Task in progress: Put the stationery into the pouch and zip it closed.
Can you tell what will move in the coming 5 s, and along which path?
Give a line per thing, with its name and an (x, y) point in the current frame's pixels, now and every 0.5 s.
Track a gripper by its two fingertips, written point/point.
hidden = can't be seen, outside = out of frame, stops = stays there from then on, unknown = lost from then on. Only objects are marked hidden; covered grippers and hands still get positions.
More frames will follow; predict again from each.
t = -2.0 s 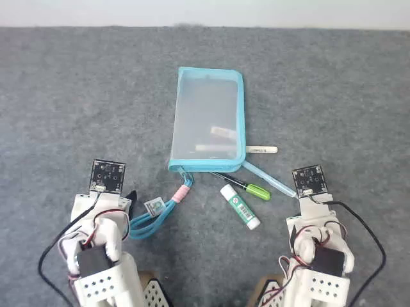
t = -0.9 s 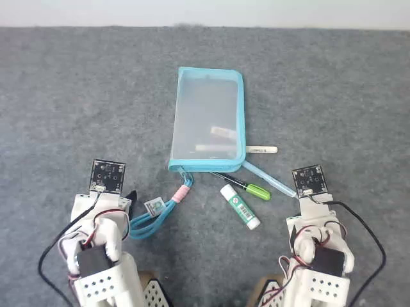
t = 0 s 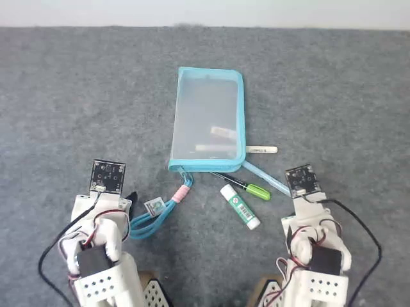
translucent zip pouch with blue trim: (208, 120) (208, 120) (208, 120) (208, 120) (208, 120) (208, 119) (209, 119) (210, 117) (214, 117) (215, 121) (216, 127)
left gripper: (117, 188)/(135, 191) (104, 194)/(124, 195) (104, 194)/(124, 195) (104, 194)/(124, 195) (104, 194)/(124, 195) (104, 194)/(124, 195) (104, 194)/(124, 195) (102, 189)/(123, 190) (108, 174)/(137, 179) (124, 161)/(165, 173) (136, 156)/(182, 176)
right gripper: (294, 194)/(303, 192) (286, 187)/(299, 184) (224, 160)/(242, 153) (193, 169)/(212, 167) (178, 180)/(198, 177) (178, 183)/(194, 181) (180, 185)/(192, 183) (191, 176)/(197, 173) (201, 165)/(207, 161) (205, 165)/(210, 161) (204, 173)/(209, 169)

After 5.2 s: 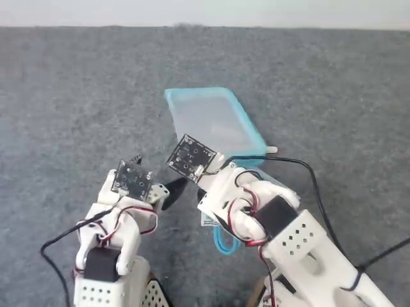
translucent zip pouch with blue trim: (216, 130) (216, 129) (216, 130) (215, 130) (222, 129) (228, 132) (221, 133) (222, 133) (222, 136) stops
left gripper: (140, 154)/(188, 178) (137, 152)/(183, 177) (142, 151)/(185, 177) (145, 150)/(186, 175) (139, 150)/(181, 166) (140, 152)/(184, 167) (146, 155)/(190, 173) (143, 156)/(187, 174) (149, 158)/(193, 178) (155, 157)/(197, 180) (156, 152)/(194, 175)
right gripper: (204, 176)/(209, 172) (205, 180)/(210, 177) (206, 182)/(212, 178) (210, 183)/(215, 180) (227, 180)/(232, 176) (232, 175)/(237, 171) (214, 173)/(219, 169) (212, 173)/(217, 169) (213, 173)/(218, 170) (212, 176)/(217, 172) (211, 182)/(216, 178)

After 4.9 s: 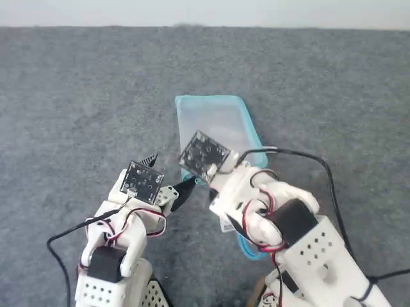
translucent zip pouch with blue trim: (220, 136) (216, 135) (213, 136) (214, 134) (219, 131) (223, 136) (224, 138) (210, 134) (188, 125) (183, 123) (179, 121)
left gripper: (158, 153)/(197, 177) (155, 150)/(186, 167) (166, 154)/(179, 164) (172, 150)/(179, 158) (177, 151)/(184, 157) (181, 157)/(190, 162) (178, 155)/(186, 159) (163, 147)/(171, 152) (143, 142)/(153, 149) (139, 141)/(149, 148) (139, 141)/(148, 149)
right gripper: (210, 179)/(215, 175) (214, 191)/(219, 188) (213, 192)/(219, 188) (219, 187)/(224, 183) (223, 185)/(230, 179) (220, 197)/(231, 188) (223, 202)/(237, 191) (214, 199)/(229, 187) (179, 192)/(194, 181) (172, 191)/(183, 183) (184, 175)/(191, 171)

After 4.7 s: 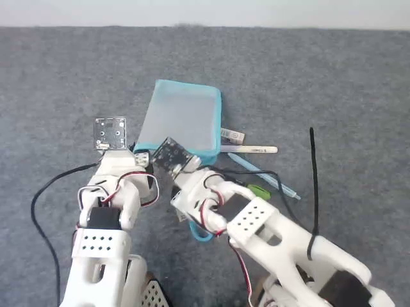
translucent zip pouch with blue trim: (181, 122) (177, 120) (176, 120) (174, 120) (173, 121) (169, 121) (156, 121) (146, 121) (147, 120) (155, 119) (165, 118)
light blue pen: (264, 176) (264, 176) hidden hidden hidden (264, 176) (264, 176) (264, 175) (268, 173) (268, 176) (234, 191)
left gripper: (138, 141)/(148, 148) (139, 141)/(149, 150) (140, 142)/(150, 150) (137, 142)/(147, 149) (133, 142)/(144, 149) (128, 142)/(139, 149) (115, 142)/(126, 148) (104, 142)/(117, 148) (106, 142)/(118, 147) (115, 140)/(127, 145) (127, 139)/(138, 145)
right gripper: (174, 183)/(181, 178) (191, 169)/(197, 166) (219, 164)/(225, 160) (228, 168)/(237, 161) (237, 172)/(249, 163) (247, 177)/(261, 165) (260, 180)/(272, 169) (271, 183)/(281, 172) (277, 180)/(283, 175) (274, 183)/(279, 178) (244, 199)/(248, 194)

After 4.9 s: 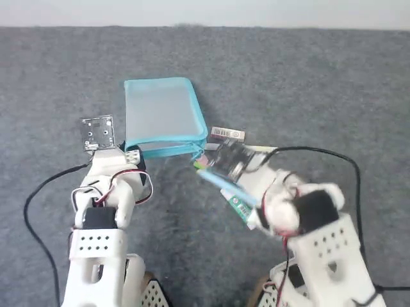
translucent zip pouch with blue trim: (164, 118) (169, 118) (174, 119) (174, 118) (172, 116) (182, 121) (173, 120) (158, 120) stops
light blue pen: (236, 193) (225, 183) (214, 174) (199, 150) (194, 139) (182, 134) (173, 124) (167, 117) stops
cream and lavender pen: (238, 148) (238, 148) (238, 148) hidden (238, 148) (238, 148) (238, 148) (238, 148) (239, 148) (245, 140) (240, 132)
small eraser with barcode sleeve: (228, 134) (228, 134) (228, 134) hidden (228, 134) (228, 134) (228, 134) (228, 134) (228, 134) (231, 125) (233, 119)
left gripper: (126, 139)/(136, 145) (133, 140)/(143, 146) (139, 141)/(149, 147) (140, 141)/(150, 147) (147, 141)/(156, 146) (147, 142)/(156, 149) (135, 142)/(145, 148) (118, 141)/(129, 147) stops
right gripper: (247, 201)/(250, 196) (234, 191)/(238, 185) (221, 180)/(225, 175) (200, 153)/(205, 148) (186, 137)/(193, 130) (215, 139)/(229, 129) (242, 146)/(254, 136) (253, 156)/(262, 142) (258, 153)/(262, 141) (261, 148)/(264, 142) (258, 147)/(262, 142)

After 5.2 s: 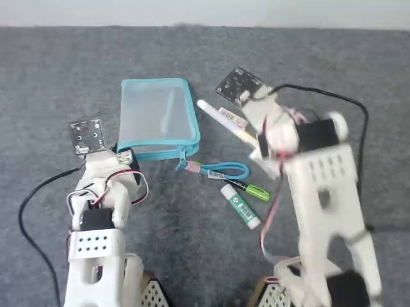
translucent zip pouch with blue trim: (158, 120) (158, 120) (158, 120) (161, 117) (172, 118) (182, 118) (176, 121) (166, 122) stops
cream and lavender pen: (235, 130) (219, 153) (202, 176) (197, 161) (198, 146) (187, 137) (161, 122) (148, 114) stops
left gripper: (118, 141)/(129, 147) (118, 141)/(129, 147) (118, 141)/(129, 147) (123, 141)/(134, 147) (140, 142)/(150, 148) (155, 142)/(164, 148) (139, 141)/(149, 147) (122, 140)/(134, 148) stops
right gripper: (254, 148)/(259, 143) (238, 169)/(242, 164) (222, 190)/(226, 185) (210, 172)/(214, 167) (201, 151)/(206, 145) (188, 142)/(199, 131) (202, 156)/(215, 143) (232, 182)/(243, 170) (240, 191)/(249, 180) (248, 194)/(253, 187) (259, 192)/(262, 187)

